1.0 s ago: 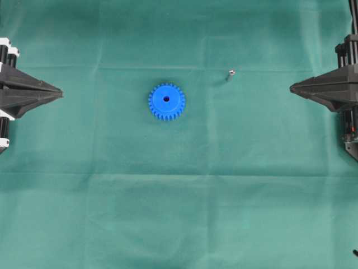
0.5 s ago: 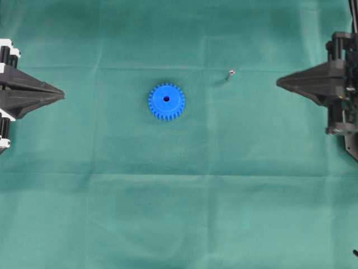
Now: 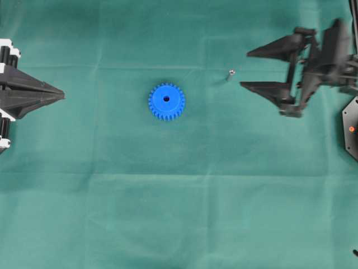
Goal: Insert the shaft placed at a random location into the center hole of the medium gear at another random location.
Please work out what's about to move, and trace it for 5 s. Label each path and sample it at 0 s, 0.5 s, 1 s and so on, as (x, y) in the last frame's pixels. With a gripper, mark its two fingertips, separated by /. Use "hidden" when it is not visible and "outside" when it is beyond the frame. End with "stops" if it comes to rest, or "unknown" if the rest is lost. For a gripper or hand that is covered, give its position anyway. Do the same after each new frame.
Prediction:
small metal shaft: (230, 75) (230, 75) (230, 75) (230, 76) (230, 74) (231, 64) (232, 63) (209, 75) (178, 87) (164, 91) (163, 91)
robot's right gripper: (238, 84)/(244, 52) (223, 88)/(231, 60) (223, 87)/(231, 61) (226, 75)/(228, 70) (226, 74)/(228, 70) (228, 60)/(229, 56) (229, 60)/(230, 55) (205, 74)/(206, 69) (168, 86)/(169, 81) (158, 89)/(159, 84) (158, 89)/(159, 84)

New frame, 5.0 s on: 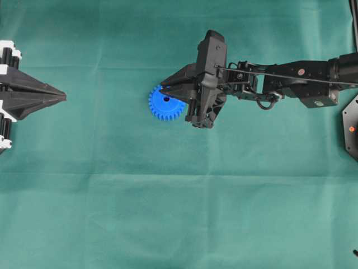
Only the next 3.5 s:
small metal shaft: (163, 91) (166, 96) stops
robot's right gripper: (158, 89)/(159, 84) (159, 94)/(160, 89) (161, 98)/(162, 93) (160, 98)/(161, 94) (160, 99)/(162, 94) (158, 112)/(164, 85) (161, 99)/(167, 69) (172, 96)/(177, 65)

